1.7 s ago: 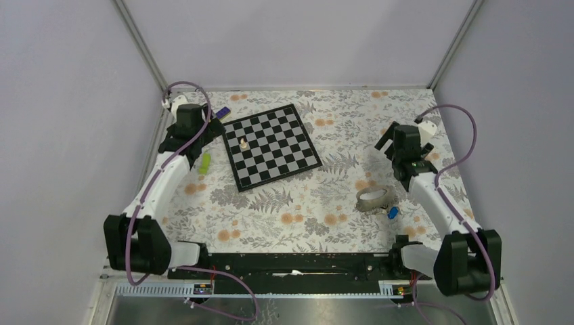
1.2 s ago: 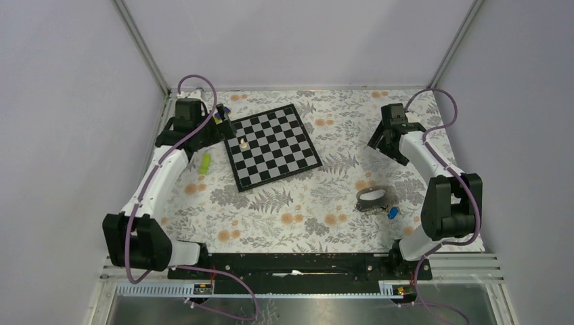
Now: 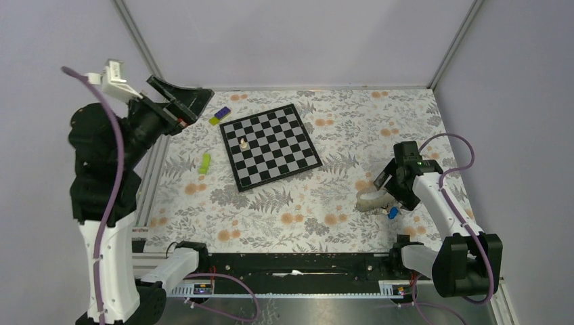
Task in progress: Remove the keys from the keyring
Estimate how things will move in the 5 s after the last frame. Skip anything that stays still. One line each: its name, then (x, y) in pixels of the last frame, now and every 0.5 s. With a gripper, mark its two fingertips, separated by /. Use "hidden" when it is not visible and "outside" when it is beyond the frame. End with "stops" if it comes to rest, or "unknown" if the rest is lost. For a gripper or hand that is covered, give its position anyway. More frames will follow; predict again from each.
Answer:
grey metal keyring holder with blue and black tagged keys: (377, 200) (377, 200) (377, 201) (369, 201) (339, 206) (313, 211) stops
robot's left gripper: (193, 101)/(212, 89) (194, 109)/(211, 92) (190, 114)/(207, 96) (188, 114)/(204, 95) (189, 125)/(206, 106) (195, 136)/(216, 119) (201, 144)/(222, 129) (207, 146)/(228, 132) (208, 150)/(229, 136) (210, 153)/(230, 138) (212, 154)/(232, 139)
robot's right gripper: (381, 191)/(402, 207) (384, 185)/(405, 200) (378, 186)/(399, 199) (368, 184)/(387, 199) (335, 191)/(356, 201) (309, 198)/(332, 202) (337, 201)/(356, 204) (338, 206)/(352, 209) (331, 206)/(341, 208) (329, 204)/(338, 205) (324, 208)/(337, 208)

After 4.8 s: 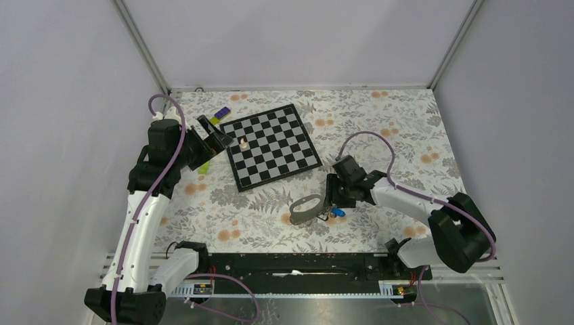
grey metal keyring holder with blue and black tagged keys: (312, 209) (311, 207) (311, 205) (310, 201) (309, 186) (293, 184) (293, 181) (296, 180) (298, 181) (284, 205) (278, 207)
robot's left gripper: (211, 153)/(232, 139) (212, 154)/(232, 140) (212, 154)/(232, 140) (207, 154)/(228, 140) (206, 145)/(227, 133) (234, 141)/(254, 141) (211, 152)/(237, 147) (208, 142)/(235, 141) (211, 143)/(236, 144) (244, 145)/(259, 162) (269, 172)/(275, 192)
robot's right gripper: (326, 205)/(338, 206) (323, 206)/(334, 206) (330, 205)/(330, 205) (332, 199)/(332, 199) (328, 178)/(328, 178) (303, 177)/(303, 177) (309, 169)/(309, 169) (312, 166)/(312, 166) (315, 167)/(315, 167) (300, 189)/(300, 189) (292, 192)/(292, 192)

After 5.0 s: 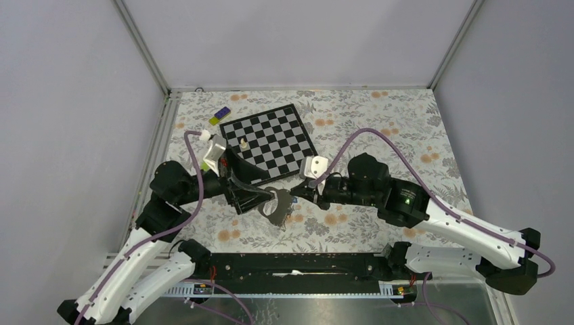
grey metal keyring holder with blue and black tagged keys: (277, 207) (282, 212) (287, 214) (286, 218) (281, 218) (276, 218) stops
robot's left gripper: (270, 173)/(276, 193) (282, 182)/(287, 202) (300, 197)/(302, 208) (300, 197)/(302, 202) (302, 197)/(302, 197) (293, 194)/(293, 194) (287, 209)/(287, 209) (280, 206)/(280, 206) (282, 213)/(282, 214) stops
robot's right gripper: (292, 191)/(292, 191) (295, 194)/(295, 194) (302, 194)/(302, 194) (303, 189)/(303, 189) (306, 189)/(306, 188) (313, 208)/(319, 183) (314, 232)/(313, 202) (304, 233)/(303, 205) (294, 228)/(292, 201) (289, 225)/(287, 207) (283, 219)/(283, 207)

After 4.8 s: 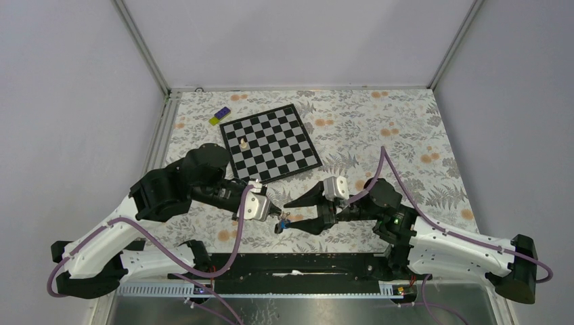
robot's right gripper: (285, 224)/(284, 206) (283, 218)/(283, 206) (292, 213)/(292, 211) (294, 222)/(295, 201) (282, 220)/(283, 200) (281, 221)/(281, 204) (281, 221)/(281, 208) (280, 219)/(279, 213) (287, 218)/(287, 211) (288, 215)/(288, 214) (300, 207)/(300, 206)

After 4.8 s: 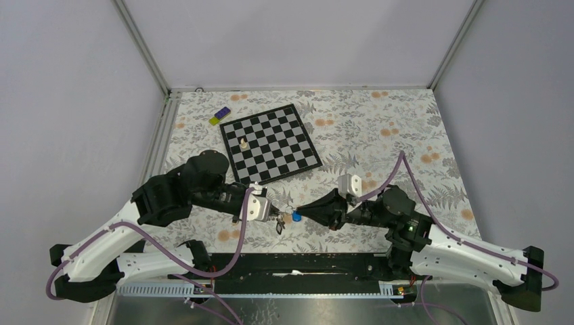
grey metal keyring holder with blue and black tagged keys: (277, 216) (285, 215) (301, 215) (309, 218) (306, 223) (310, 222) stops
robot's left gripper: (279, 214)/(279, 215) (287, 215)/(287, 216) (294, 216)/(293, 224) (304, 205)/(300, 235) (315, 197)/(312, 228) (321, 204)/(318, 229) (324, 209)/(321, 228) (323, 215)/(322, 223) (322, 215)/(320, 223) (322, 215)/(320, 226) (323, 220)/(322, 222)
robot's right gripper: (297, 209)/(297, 209) (305, 205)/(305, 205) (312, 205)/(312, 205) (317, 209)/(317, 209) (317, 212)/(317, 212) stops

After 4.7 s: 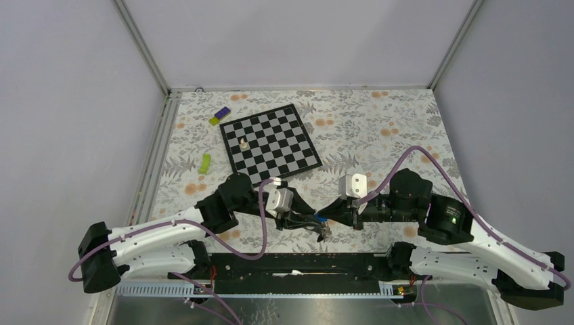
grey metal keyring holder with blue and black tagged keys: (313, 224) (312, 223) (309, 222) (304, 221) (301, 221) (300, 220) (299, 219) (298, 219) (298, 219) (305, 222) (309, 224)
robot's left gripper: (322, 217)/(321, 224) (322, 221)/(322, 222) (315, 220)/(315, 221) (309, 220)/(309, 221) (305, 221)/(305, 222) (306, 219)/(306, 220) (305, 218)/(305, 218) (305, 217)/(305, 218) (304, 218)/(304, 218) (305, 212)/(305, 222) (310, 204)/(310, 230)
robot's right gripper: (319, 214)/(319, 214) (321, 215)/(321, 215) (322, 217)/(322, 217) (317, 216)/(317, 216) (310, 218)/(313, 204) (305, 221)/(308, 203) (305, 225)/(307, 207) (305, 221)/(307, 210) (307, 215)/(307, 215) stops

